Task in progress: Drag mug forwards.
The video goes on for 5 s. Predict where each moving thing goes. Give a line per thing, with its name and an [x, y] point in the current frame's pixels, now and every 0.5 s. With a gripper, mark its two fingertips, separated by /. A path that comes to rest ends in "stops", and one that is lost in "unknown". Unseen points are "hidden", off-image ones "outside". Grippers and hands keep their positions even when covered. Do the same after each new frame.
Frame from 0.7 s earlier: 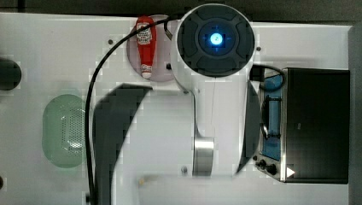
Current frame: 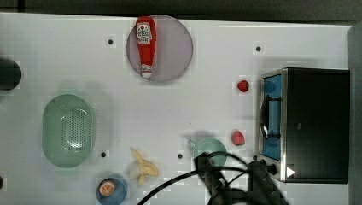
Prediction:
green mug: [209, 153] [209, 153] hidden hidden hidden hidden hidden [212, 103] [213, 83] [213, 68] [213, 65]
gripper: [230, 198]/[207, 162] [220, 155]/[207, 127] [216, 155]/[214, 131] [213, 146]/[214, 124] [214, 141]/[215, 132] [207, 125]/[207, 117] [213, 105]/[213, 97] [214, 90]/[215, 82] [216, 71]/[216, 63] [209, 56]/[210, 48] [210, 56]/[210, 38]

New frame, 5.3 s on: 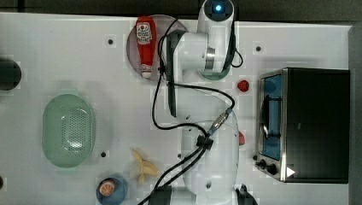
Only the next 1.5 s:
gripper: [208, 60]/[208, 38] [216, 52]/[207, 24] [215, 89]/[202, 53] [215, 151]/[200, 115]

